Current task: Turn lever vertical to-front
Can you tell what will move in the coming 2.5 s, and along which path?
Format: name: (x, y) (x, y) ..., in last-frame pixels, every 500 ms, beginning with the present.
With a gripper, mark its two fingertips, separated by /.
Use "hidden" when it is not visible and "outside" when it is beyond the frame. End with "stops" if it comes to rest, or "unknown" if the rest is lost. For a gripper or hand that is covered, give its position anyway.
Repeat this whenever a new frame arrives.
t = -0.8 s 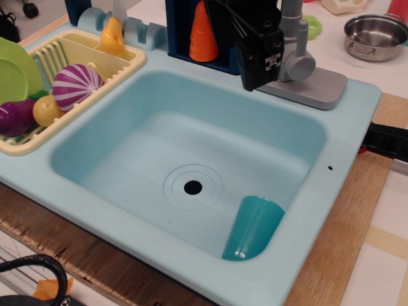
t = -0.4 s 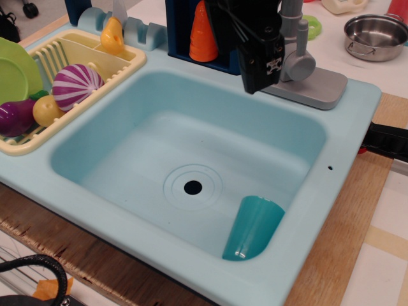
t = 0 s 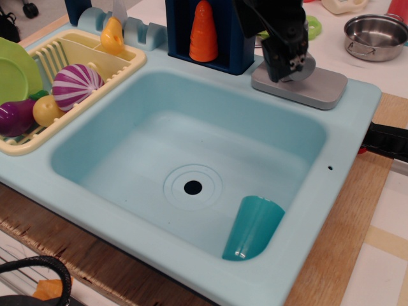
gray faucet lever: (300, 56) (300, 56) (300, 56) (300, 57) (296, 61) (293, 64)
black robot gripper: (274, 81)/(298, 70) (303, 71)/(328, 60) (308, 62)/(339, 52) (296, 56)/(331, 55) (276, 69)/(307, 69) (253, 91)/(281, 91)

